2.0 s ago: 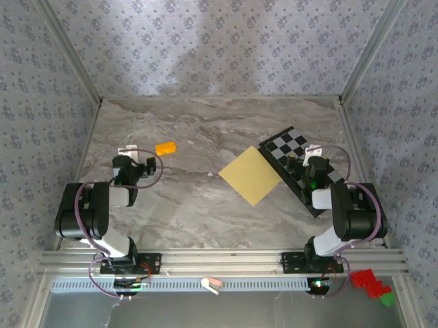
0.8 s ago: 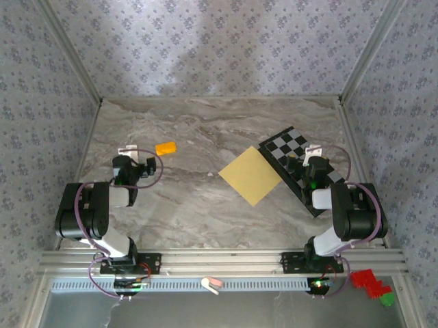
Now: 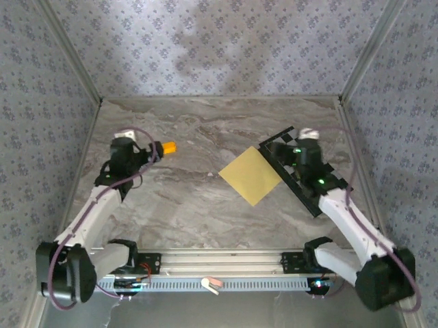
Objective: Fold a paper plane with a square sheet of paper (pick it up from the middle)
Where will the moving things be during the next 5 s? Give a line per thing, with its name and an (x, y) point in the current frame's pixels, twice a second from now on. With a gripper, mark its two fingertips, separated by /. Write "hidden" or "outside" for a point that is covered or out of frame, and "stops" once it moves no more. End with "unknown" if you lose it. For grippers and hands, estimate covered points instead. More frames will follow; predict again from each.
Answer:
yellow square paper sheet: (250, 176) (250, 176) (250, 176) (233, 181) (212, 187) stops
robot's left gripper: (133, 153)/(156, 145) (162, 172)/(185, 171) (161, 173)/(185, 172) (147, 178)/(170, 172) (151, 178)/(173, 171) (186, 174)/(208, 183) (194, 175)/(213, 187) (196, 173)/(215, 186) (197, 176)/(215, 189) stops
robot's right gripper: (279, 144)/(305, 149) (245, 183)/(266, 177) (240, 176)/(257, 172) (225, 186)/(241, 179) (200, 187)/(216, 180) (255, 164)/(277, 163) (267, 163)/(289, 163) stops

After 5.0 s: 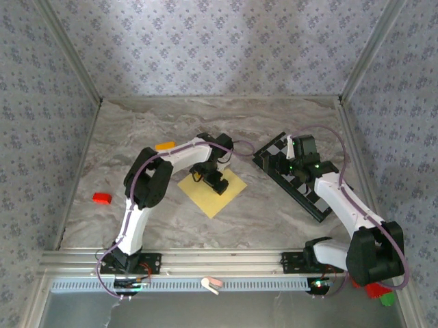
yellow square paper sheet: (212, 187) (212, 187) (213, 188) (215, 192) (218, 197) (218, 199) (217, 200) (216, 200) (215, 199) stops
robot's left gripper: (199, 178)/(216, 192) (200, 179)/(215, 191) (206, 183)/(212, 187) (217, 184)/(219, 183) (215, 196)/(218, 195) (211, 202)/(215, 201) (210, 202)/(217, 199) (205, 201)/(215, 199) (204, 201)/(212, 198) (204, 200)/(213, 197) (197, 201)/(208, 196)
robot's right gripper: (268, 163)/(291, 164) (268, 163)/(291, 164) (268, 164)/(291, 164) (262, 166)/(286, 165) (237, 187)/(253, 180) (225, 189)/(231, 187) (219, 188)/(223, 187) (217, 187)/(221, 186) (222, 186)/(233, 184) (221, 196)/(227, 197) (218, 191)/(219, 192)

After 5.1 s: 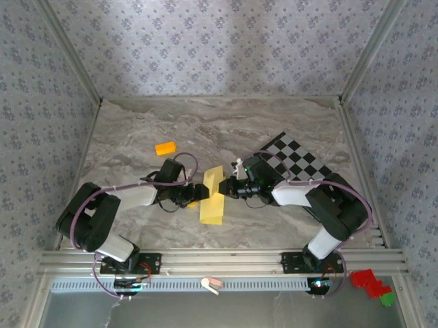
yellow square paper sheet: (213, 195) (211, 193) (211, 189) (218, 190) (219, 191) (220, 191) (221, 190) stops
robot's left gripper: (198, 201)/(209, 197) (199, 200)/(211, 193) (201, 197)/(211, 190) (196, 197)/(206, 189) (203, 199)/(214, 192) (207, 197)/(218, 191) (211, 193)/(222, 188) (211, 192)/(220, 189) stops
robot's right gripper: (217, 190)/(218, 191) (215, 188)/(216, 188) (213, 183)/(213, 184) (215, 184)/(216, 185) (219, 186)/(220, 187) (224, 185)/(225, 185) (225, 183)/(226, 184) (226, 181)/(227, 183) (234, 177)/(237, 180) (242, 181)/(246, 183) (243, 182)/(248, 184)

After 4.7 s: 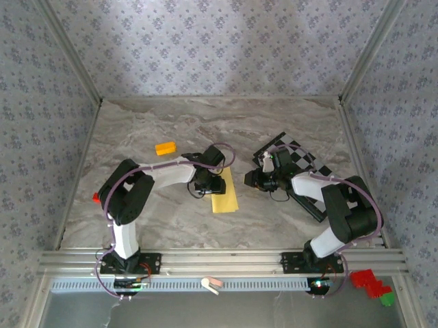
robot's right gripper: (244, 182)/(248, 184) (243, 182)/(248, 184) (242, 185)/(246, 186) (241, 184)/(244, 185) (241, 185)/(244, 186) (240, 186)/(243, 187) (238, 187)/(240, 188) (231, 191)/(231, 191) stops

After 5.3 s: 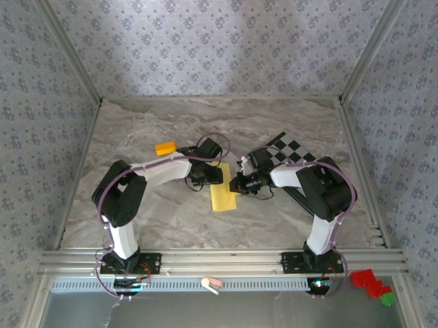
robot's left gripper: (204, 182)/(217, 181) (213, 179)/(220, 178) (212, 181)/(218, 180) (211, 182)/(218, 180) (211, 188)/(218, 186) (214, 189)/(221, 186) (215, 197)/(222, 194) (214, 202)/(221, 198) (214, 206)/(221, 203) (213, 209)/(220, 206) (209, 186)/(216, 182)

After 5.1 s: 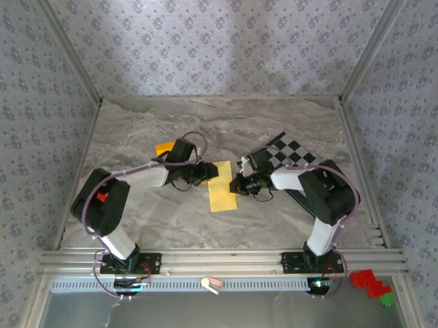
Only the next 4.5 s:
robot's left gripper: (211, 179)/(218, 176) (209, 179)/(216, 175) (212, 169)/(219, 166) (208, 169)/(215, 165) (208, 167)/(215, 163) (210, 165)/(217, 162) (208, 170)/(215, 167) (205, 168)/(213, 164) (207, 185)/(218, 182) (213, 186)/(217, 185)

